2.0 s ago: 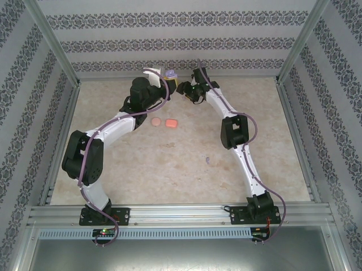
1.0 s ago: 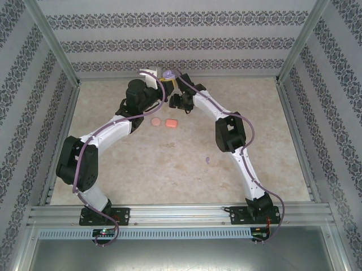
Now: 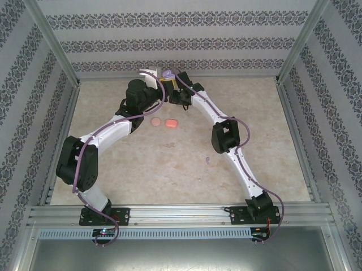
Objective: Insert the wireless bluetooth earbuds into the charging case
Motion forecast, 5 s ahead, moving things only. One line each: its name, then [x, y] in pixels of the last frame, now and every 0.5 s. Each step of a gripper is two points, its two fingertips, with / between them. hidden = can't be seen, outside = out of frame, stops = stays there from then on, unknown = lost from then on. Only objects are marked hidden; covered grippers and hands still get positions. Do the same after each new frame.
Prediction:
purple charging case: [168, 75] [168, 75] [168, 75] [168, 75] [168, 75] [168, 74] [168, 74] [166, 77] [162, 82] [155, 89] [160, 98]
robot's left gripper: [170, 79]/[173, 80] [170, 79]/[173, 80] [170, 80]/[173, 80] [170, 80]/[173, 80] [170, 79]/[173, 80] [170, 78]/[173, 79] [170, 79]/[173, 79] [169, 81]/[172, 82] [165, 85]/[168, 86] [158, 92]/[161, 93] [162, 102]/[164, 104]
robot's right gripper: [173, 100]/[181, 101] [174, 101]/[180, 102] [173, 102]/[178, 103] [174, 103]/[178, 103] [175, 104]/[178, 104] [178, 107]/[180, 107] [185, 117]/[187, 116] [187, 133]/[190, 133] [183, 143]/[193, 143] [186, 137]/[196, 137] [188, 137]/[198, 137]

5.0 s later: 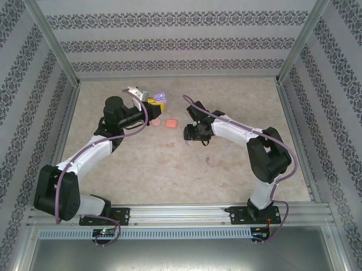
purple charging case: [160, 98] [158, 94] [157, 94] [157, 93] [157, 93] [157, 93] [159, 94] [166, 97] [173, 99] [176, 92] [179, 87]
robot's left gripper: [162, 102]/[164, 104] [160, 99]/[162, 101] [159, 98]/[161, 100] [159, 97]/[161, 99] [158, 97]/[161, 99] [158, 97]/[161, 99] [158, 96]/[161, 98] [166, 102]/[168, 105] [175, 102]/[177, 105] [179, 91]/[182, 94] [180, 90]/[183, 93]
robot's right gripper: [188, 137]/[198, 137] [185, 140]/[193, 140] [183, 139]/[191, 138] [183, 142]/[190, 141] [184, 142]/[190, 141] [185, 141]/[188, 140] [188, 133]/[190, 132] [193, 108]/[196, 108] [198, 81]/[200, 82] [189, 82]/[191, 83] [186, 84]/[188, 84]

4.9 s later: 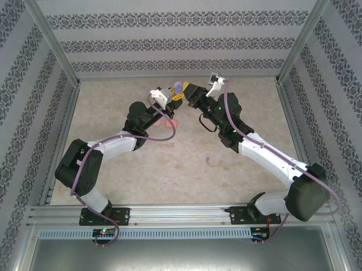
purple charging case: [179, 87] [179, 87] [179, 88] [180, 89] [180, 90] [181, 90] [181, 90] [181, 90] [183, 94] [184, 97] [185, 100]
robot's left gripper: [180, 90]/[183, 93] [181, 90]/[183, 93] [181, 91]/[184, 94] [182, 92]/[184, 95] [182, 93]/[184, 96] [182, 94]/[184, 96] [181, 93]/[184, 96] [182, 93]/[185, 96] [186, 102]/[188, 106] stops
robot's right gripper: [185, 84]/[187, 84] [185, 84]/[186, 84] [183, 86]/[184, 86] [183, 88]/[185, 88] [183, 89]/[184, 90] [181, 91]/[185, 92] [177, 89]/[188, 91] [197, 86]/[201, 87] [200, 99]/[200, 99] [191, 109]/[191, 109] [184, 106]/[184, 106]

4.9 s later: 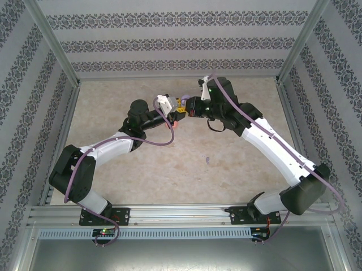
purple charging case: [186, 100] [185, 101] [185, 102] [185, 103] hidden hidden [185, 108] hidden hidden hidden hidden
purple earbud: hidden hidden hidden hidden hidden hidden [186, 110] hidden hidden hidden [182, 160]
robot's left gripper: [187, 104]/[189, 107] [187, 105]/[189, 108] [188, 105]/[189, 108] [188, 106]/[190, 109] [188, 107]/[190, 110] [188, 107]/[190, 110] [187, 114]/[188, 117] [183, 126]/[185, 128] [185, 130]/[186, 133] stops
robot's right gripper: [186, 106]/[186, 106] [183, 107]/[183, 107] [192, 101]/[195, 101] [187, 106]/[191, 106] [183, 105]/[183, 105] [185, 107]/[185, 107] [190, 108]/[195, 109] [189, 121]/[197, 123] [181, 127]/[188, 129] [178, 126]/[185, 128] [182, 128]/[185, 129]

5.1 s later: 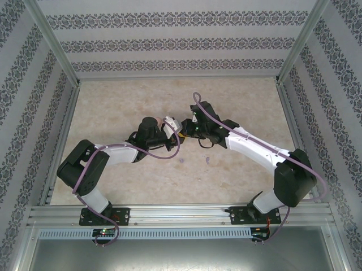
purple charging case: hidden [180, 122] [166, 105] [157, 103] [152, 103] [153, 104] [153, 104] [160, 106] [174, 109] [181, 100] [180, 98]
purple earbud: [182, 160] [187, 199] [187, 199] hidden hidden hidden hidden hidden hidden hidden hidden
robot's left gripper: [185, 132]/[187, 135] [181, 125]/[183, 127] [168, 108]/[171, 110] [155, 105]/[159, 106] [153, 107]/[156, 108] [153, 107]/[156, 108] [153, 108]/[157, 109] [159, 109]/[162, 110] [174, 112]/[177, 114] [182, 103]/[184, 106] [183, 100]/[185, 104]
robot's right gripper: [182, 128]/[185, 129] [198, 128]/[206, 131] [191, 173]/[200, 173] [184, 196]/[194, 196] [183, 196]/[192, 196] [184, 198]/[191, 198] [186, 198]/[189, 198] [189, 159]/[191, 160] [198, 99]/[200, 100] [190, 93]/[192, 93] [185, 95]/[187, 95]

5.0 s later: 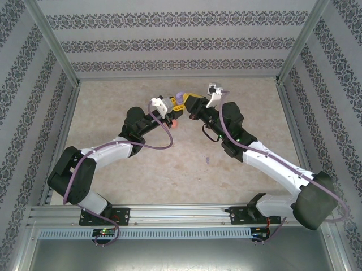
purple earbud: hidden hidden hidden hidden [187, 101] [187, 101] [188, 103] hidden [186, 103] [184, 104] [181, 106]
robot's left gripper: [183, 100]/[185, 104] [183, 100]/[185, 104] [184, 101]/[186, 104] [185, 103]/[187, 106] [184, 102]/[187, 106] [185, 103]/[187, 106] [186, 104]/[188, 107] [186, 105]/[188, 108] [186, 104]/[188, 108] [179, 107]/[182, 110] [176, 109]/[179, 112]
robot's right gripper: [185, 95]/[187, 95] [185, 97]/[186, 97] [185, 98]/[186, 98] [186, 103]/[187, 103] [182, 107]/[192, 106] [204, 92]/[205, 92] [193, 107]/[194, 107] [187, 109]/[187, 109] [193, 109]/[194, 109] [208, 151]/[218, 153] [207, 158]/[214, 159]

